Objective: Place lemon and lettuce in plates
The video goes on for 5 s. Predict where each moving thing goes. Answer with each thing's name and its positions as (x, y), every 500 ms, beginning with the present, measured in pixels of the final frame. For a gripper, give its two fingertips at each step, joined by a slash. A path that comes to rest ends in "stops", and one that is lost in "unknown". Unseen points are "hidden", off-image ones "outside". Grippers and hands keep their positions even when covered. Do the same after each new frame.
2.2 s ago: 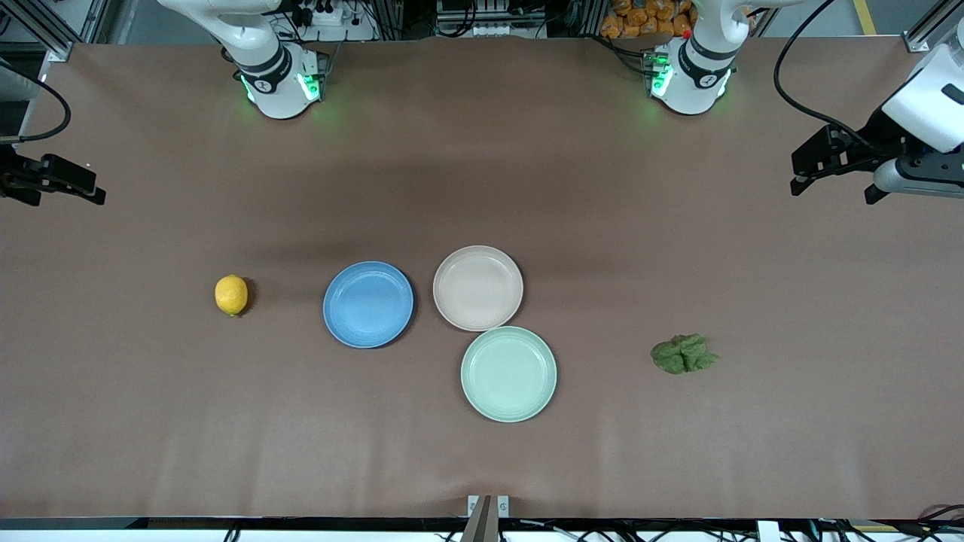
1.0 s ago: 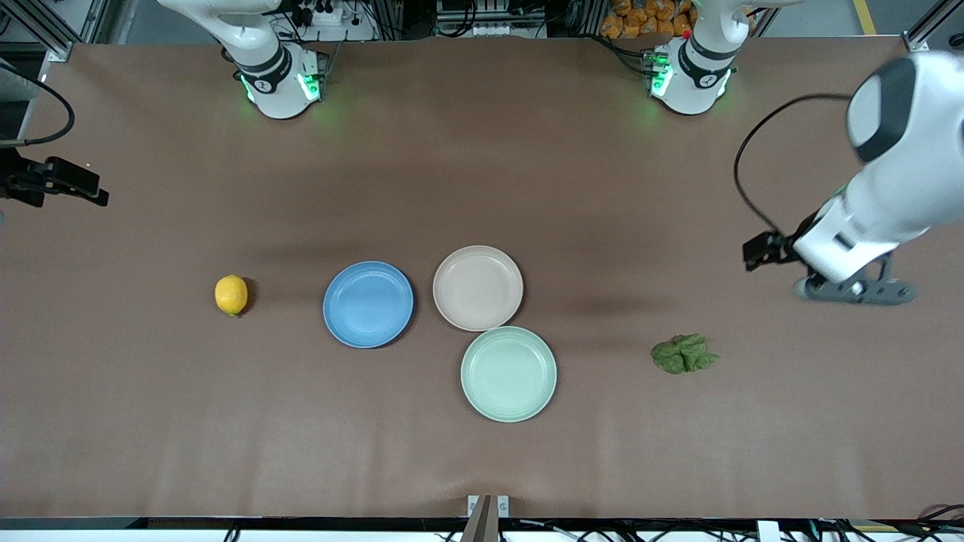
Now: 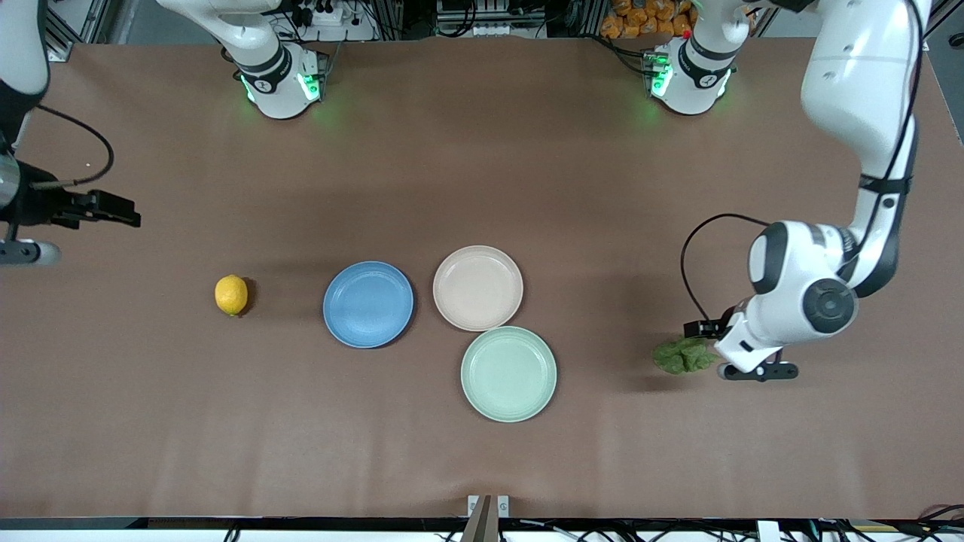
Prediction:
green lettuce leaf: (684, 354) (684, 354) (684, 354) (684, 354) (680, 354) (674, 353) (669, 352) hidden hidden hidden (487, 275)
robot's left gripper: (692, 335)/(734, 333) (679, 350)/(719, 347) (665, 356)/(705, 351) (663, 357)/(702, 352) (663, 359)/(696, 354) (668, 361)/(673, 361) (656, 364)/(658, 364) (612, 341)/(614, 341) (557, 313)/(559, 313) (516, 284)/(518, 284) (486, 270)/(487, 270)
robot's right gripper: (81, 223)/(137, 221) (112, 264)/(163, 262) (160, 300)/(205, 298) (195, 314)/(235, 311) (206, 310)/(246, 307) (214, 306)/(252, 303) (215, 305)/(253, 301) (218, 304)/(252, 301) (226, 305)/(250, 302) (227, 305)/(250, 303) (236, 310)/(260, 306)

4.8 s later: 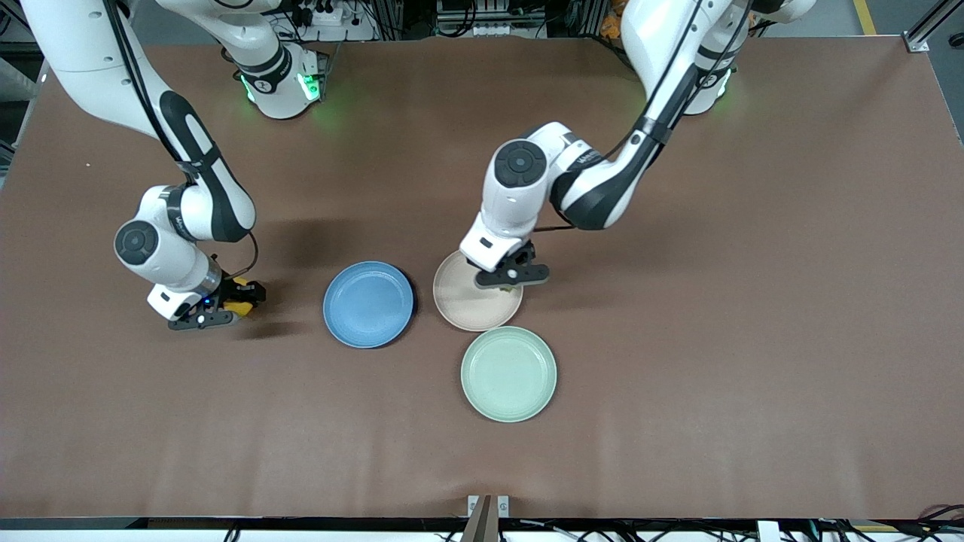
yellow lemon: (238, 298) (259, 306) (304, 306) (346, 307) (359, 307) stops
green lettuce leaf: (494, 274) (480, 277) (476, 279) stops
robot's left gripper: (495, 272)/(496, 272) (480, 275)/(482, 275) (459, 265)/(476, 265) (465, 285)/(507, 283) (516, 317)/(559, 312) (570, 337)/(614, 331) (648, 327)/(694, 318) (685, 281)/(731, 270) (692, 239)/(739, 228) (716, 239)/(767, 227) (744, 249)/(802, 242)
robot's right gripper: (232, 307)/(256, 304) (253, 315)/(276, 311) (303, 316)/(327, 314) (338, 315)/(362, 312) (350, 316)/(374, 313) (346, 317)/(380, 313) (340, 321)/(379, 317) (320, 324)/(362, 321) (261, 331)/(306, 328) (181, 330)/(228, 325) (136, 322)/(185, 316)

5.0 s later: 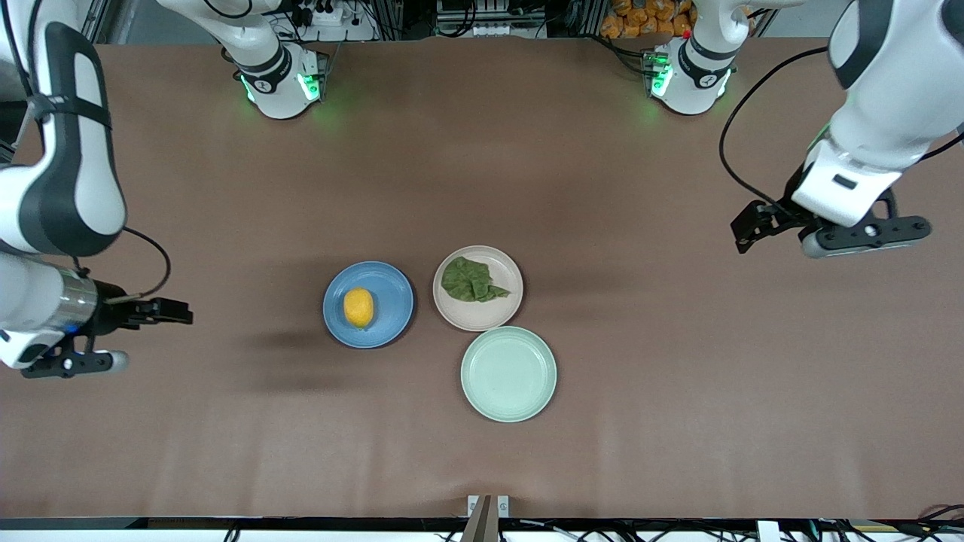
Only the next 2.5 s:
robot's left gripper: (742, 249)/(799, 242) (764, 214)/(829, 218) (780, 194)/(848, 199) (786, 195)/(854, 199) (795, 197)/(863, 199) (800, 198)/(868, 200)
robot's right gripper: (140, 323)/(188, 318) (71, 298)/(125, 292) (20, 261)/(81, 256) (19, 235)/(82, 229) (16, 205)/(80, 202) (46, 209)/(107, 207)

